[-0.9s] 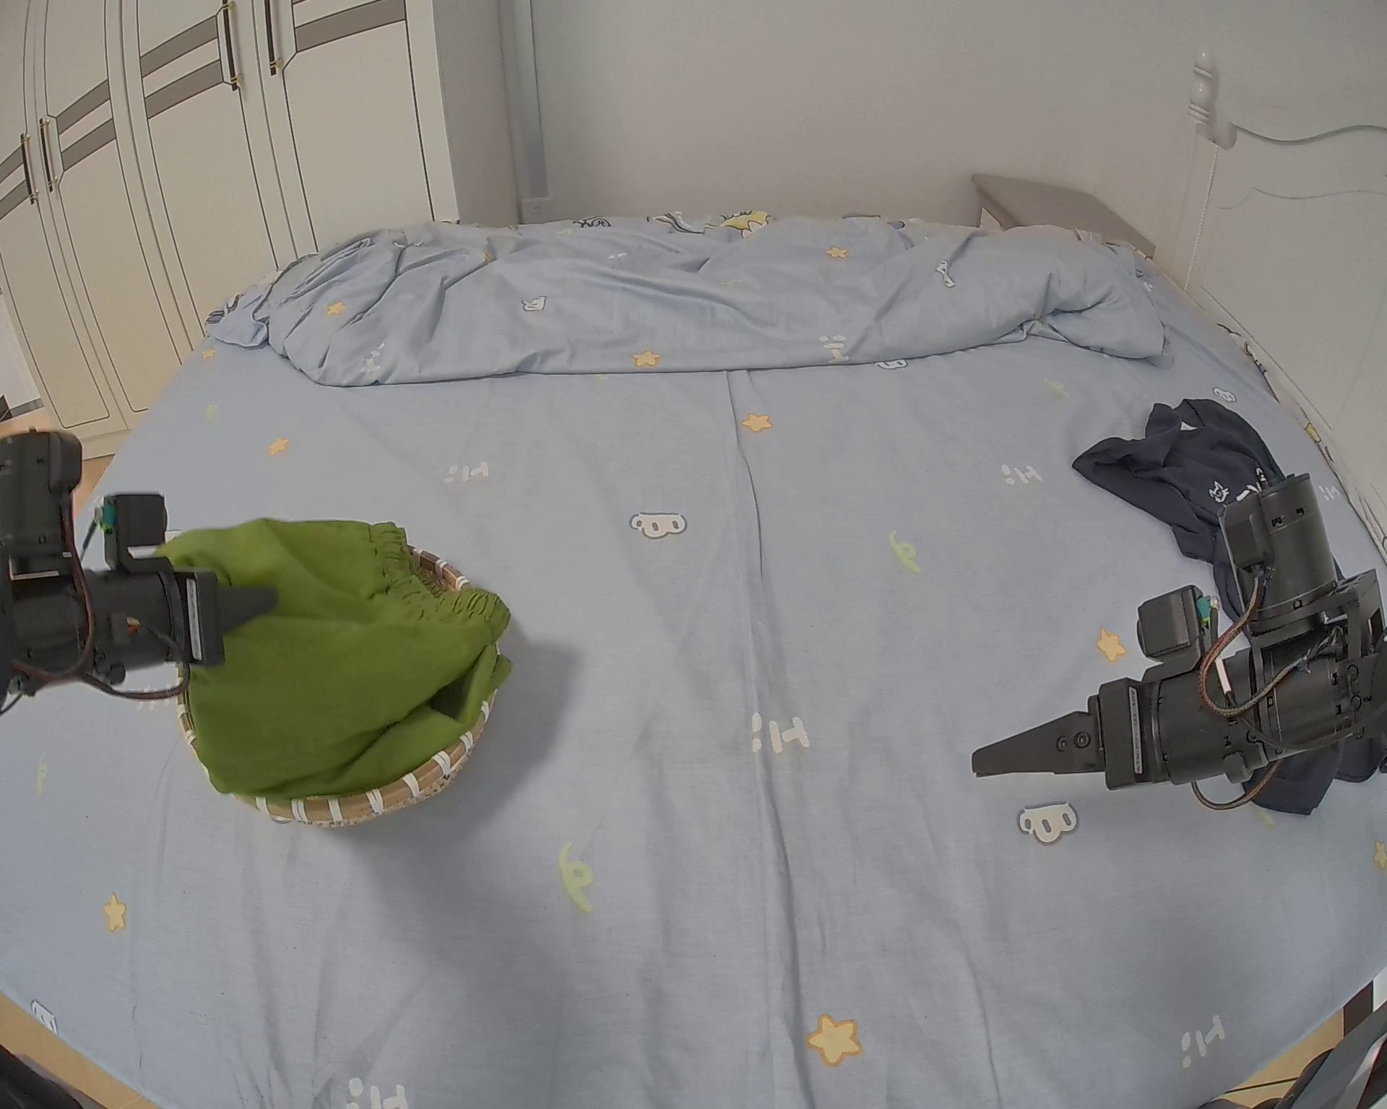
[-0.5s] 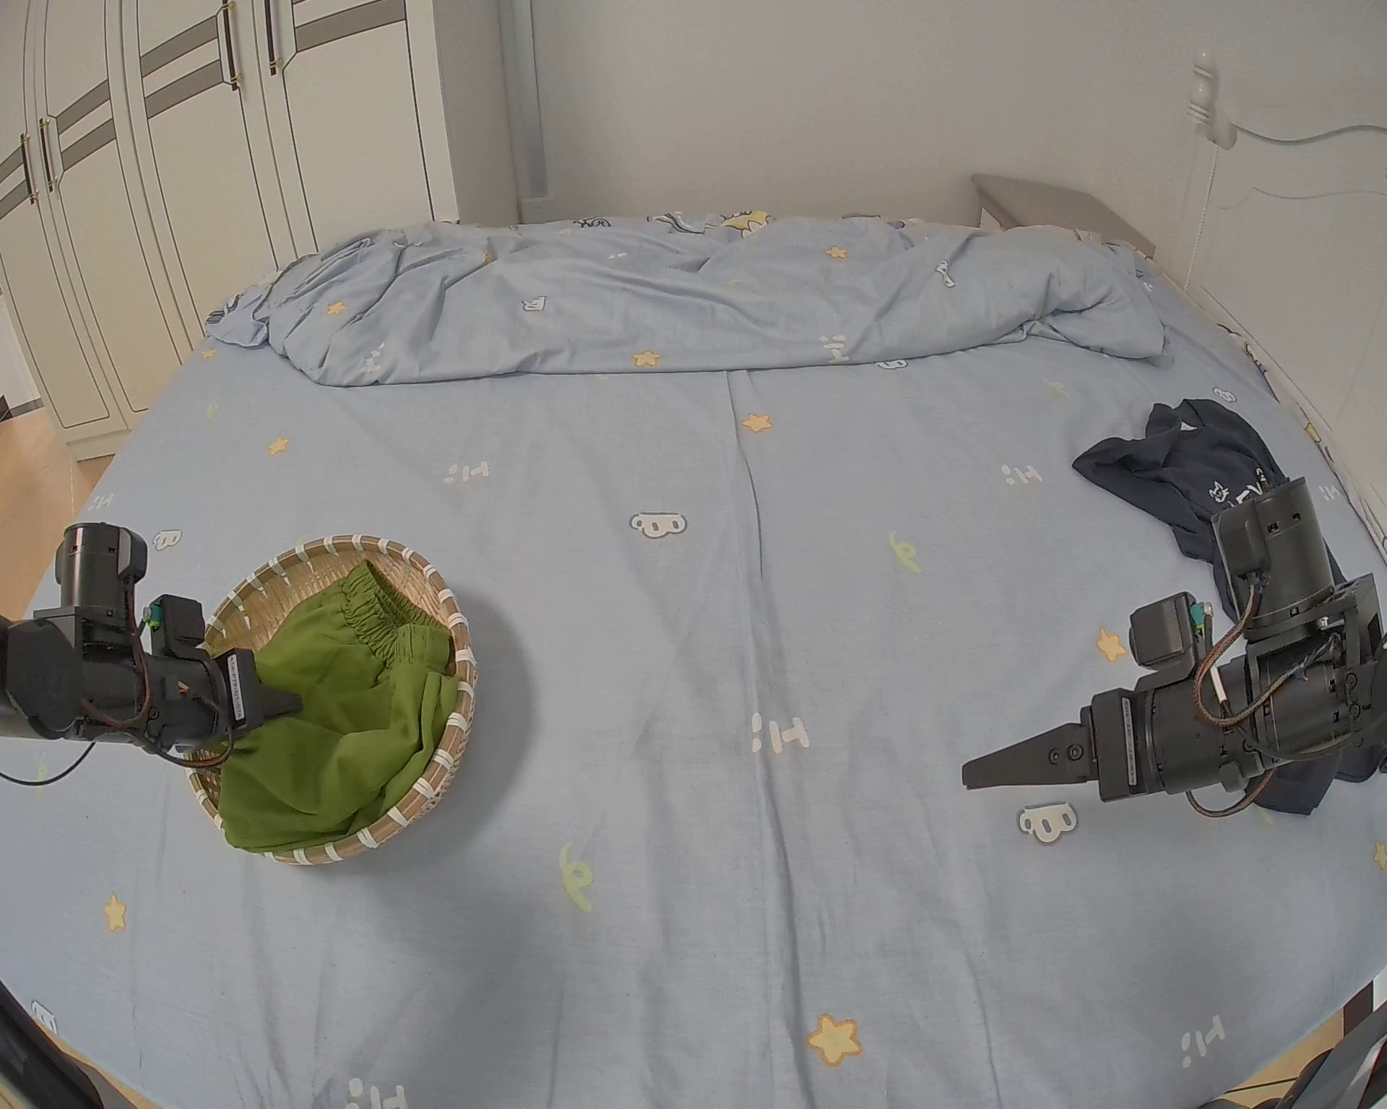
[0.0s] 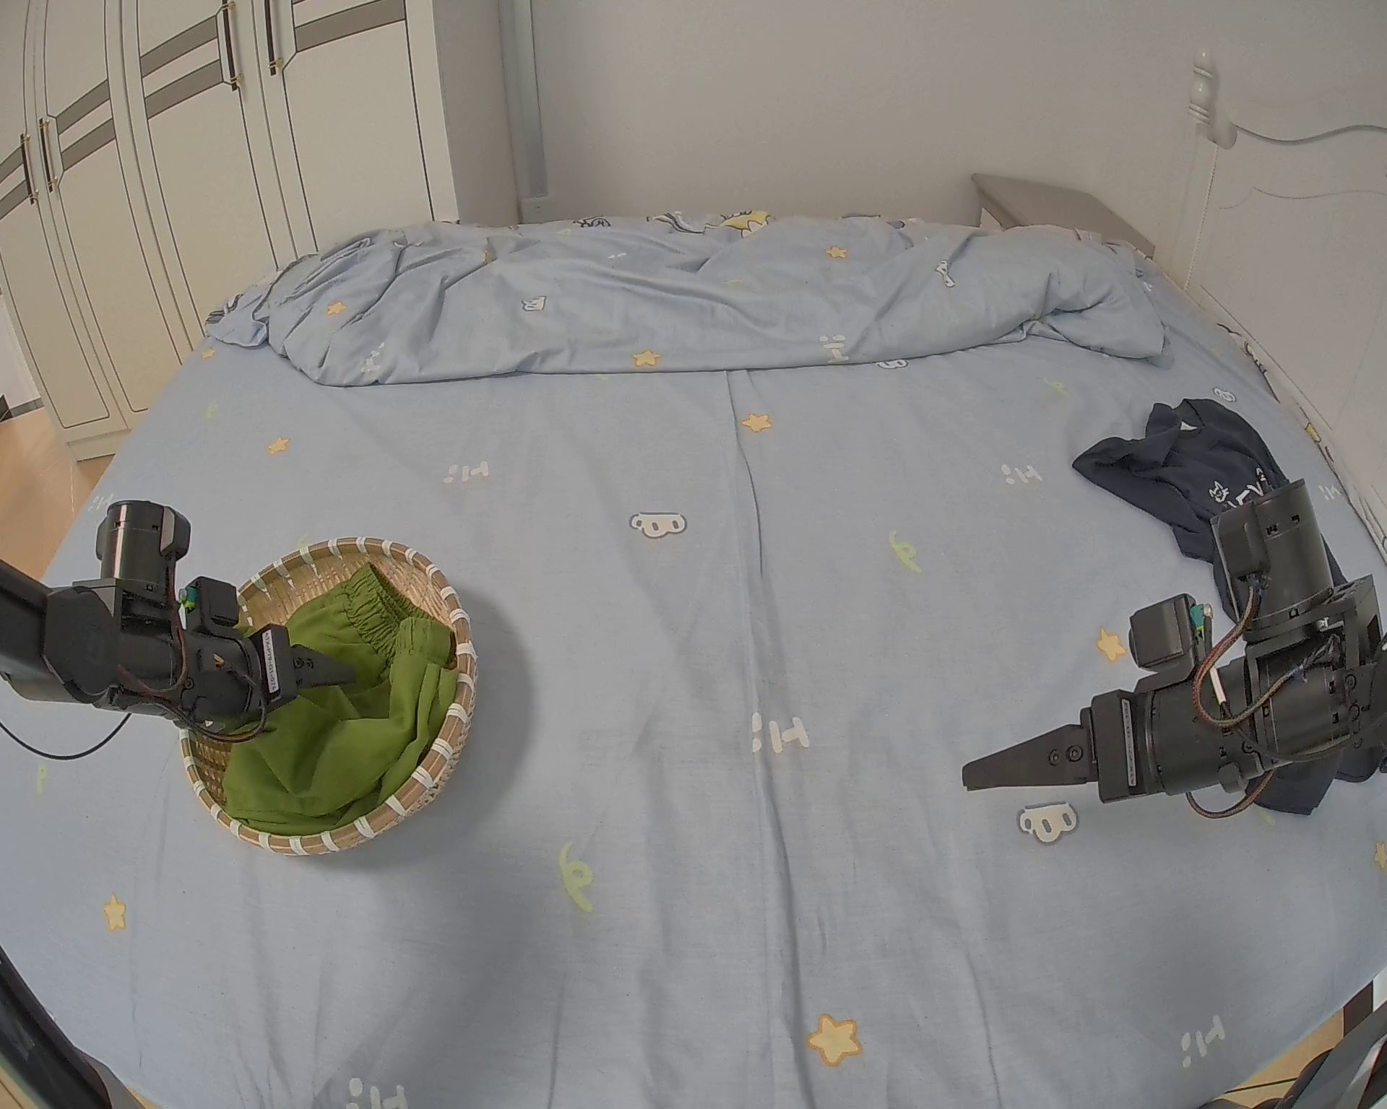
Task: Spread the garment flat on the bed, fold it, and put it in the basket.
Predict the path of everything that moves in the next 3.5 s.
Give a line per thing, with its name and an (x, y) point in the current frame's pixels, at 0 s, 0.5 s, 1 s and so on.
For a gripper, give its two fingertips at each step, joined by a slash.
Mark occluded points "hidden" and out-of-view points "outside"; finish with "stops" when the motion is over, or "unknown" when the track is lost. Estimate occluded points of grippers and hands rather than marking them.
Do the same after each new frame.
robot's left gripper: (301, 698)/(353, 675) (223, 671)/(299, 632) (105, 699)/(170, 690) (58, 875)/(128, 968) (123, 994)/(227, 1099) (46, 923)/(137, 967) (63, 930)/(162, 984) (63, 930)/(162, 984)
robot's right gripper: (968, 777)/(1046, 775) (970, 777)/(1048, 774) (1095, 795)/(1157, 761) (1276, 950)/(1328, 866) (1287, 975)/(1351, 895) (1279, 933)/(1356, 872) (1267, 948)/(1354, 874) (1277, 936)/(1359, 874)

